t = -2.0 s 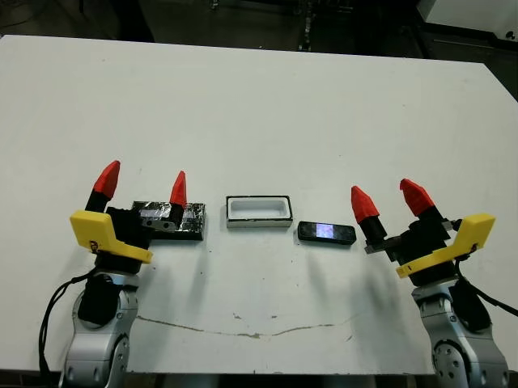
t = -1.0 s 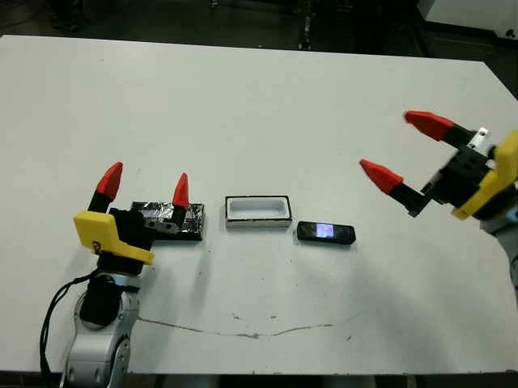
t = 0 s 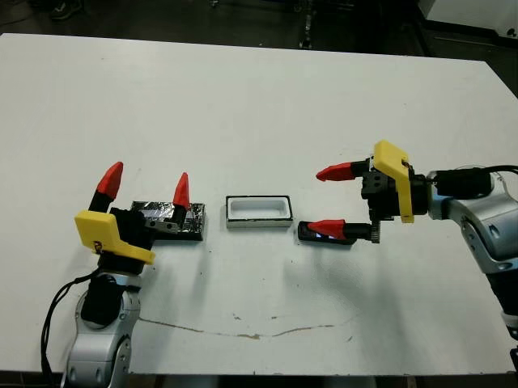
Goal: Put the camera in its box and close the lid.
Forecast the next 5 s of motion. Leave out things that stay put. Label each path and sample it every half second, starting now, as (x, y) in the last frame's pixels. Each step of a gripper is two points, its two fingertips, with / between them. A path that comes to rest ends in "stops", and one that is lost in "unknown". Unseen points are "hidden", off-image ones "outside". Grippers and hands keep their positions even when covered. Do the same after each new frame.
small black camera: (327, 233) (327, 233) (327, 233) (327, 233) (327, 233) (327, 233) (327, 233) (327, 232) (324, 226) (293, 202) (267, 185)
right gripper: (308, 226)/(316, 176) (311, 232)/(317, 183) (315, 239)/(317, 190) (318, 245)/(317, 196) (317, 249)/(316, 200) (316, 251)/(315, 206) (315, 244)/(314, 215) (317, 241)/(314, 222) (314, 235)/(311, 217) (284, 212)/(281, 192) (257, 195)/(255, 175)

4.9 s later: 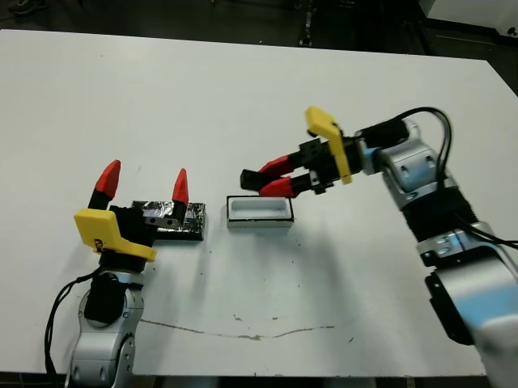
small black camera: (269, 183) (259, 195) (256, 203) (260, 205) stops
left gripper: (118, 160)/(184, 169) (114, 160)/(180, 167) (112, 160)/(178, 167) (113, 161)/(178, 168) (113, 162)/(179, 169) (114, 162)/(179, 169) (115, 144)/(178, 166) (115, 126)/(176, 163) (140, 135)/(179, 181) (181, 161)/(185, 213) (198, 172)/(188, 229)
right gripper: (259, 193)/(257, 173) (249, 204)/(247, 186) (245, 212)/(244, 194) (251, 213)/(250, 192) (258, 215)/(254, 187) (265, 217)/(259, 182) (302, 200)/(312, 175) (339, 184)/(365, 168) (357, 182)/(381, 173) (363, 190)/(372, 186) (366, 193)/(370, 192)

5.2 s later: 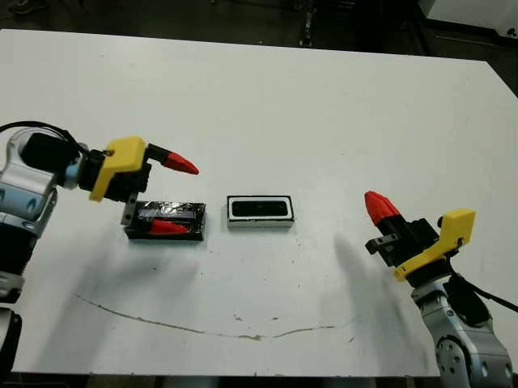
glossy black box lid: (165, 221) (165, 221) (165, 221) (165, 221) (167, 218) (171, 213) (175, 208) (193, 204) (212, 202) (222, 204) (229, 205)
left gripper: (198, 172)/(189, 230) (204, 195)/(190, 248) (199, 199)/(187, 249) (196, 202)/(184, 251) (193, 203)/(183, 246) (194, 198)/(191, 230) (195, 190)/(198, 222) (211, 184)/(216, 217) (230, 181)/(234, 213) (239, 185)/(244, 216) (245, 186)/(251, 217)

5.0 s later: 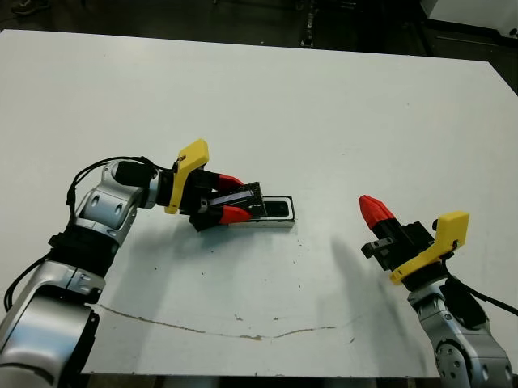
glossy black box lid: (229, 205) (243, 207) (253, 209) (259, 209) (265, 209) (268, 210) (268, 211) (264, 213) (262, 213) stops
left gripper: (245, 186)/(251, 217) (259, 187)/(265, 219) (270, 189)/(274, 222) (276, 189)/(280, 222) (282, 190)/(286, 222) (285, 191)/(289, 223) (287, 191)/(292, 228) (291, 180)/(299, 232) (293, 180)/(299, 229) (283, 178)/(295, 224) (252, 169)/(273, 211)

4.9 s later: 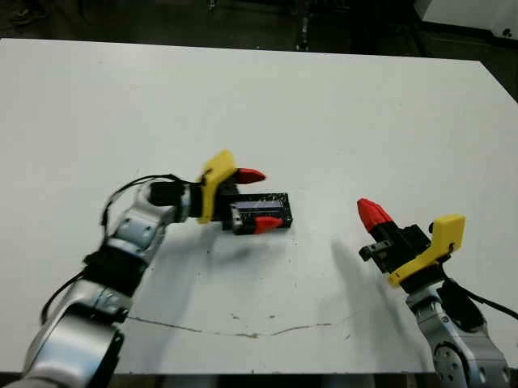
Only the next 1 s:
left gripper: (265, 178)/(282, 221) (197, 133)/(235, 168) (150, 150)/(186, 161)
right gripper: (358, 200)/(363, 198) (358, 199)/(362, 197) (377, 179)/(381, 177)

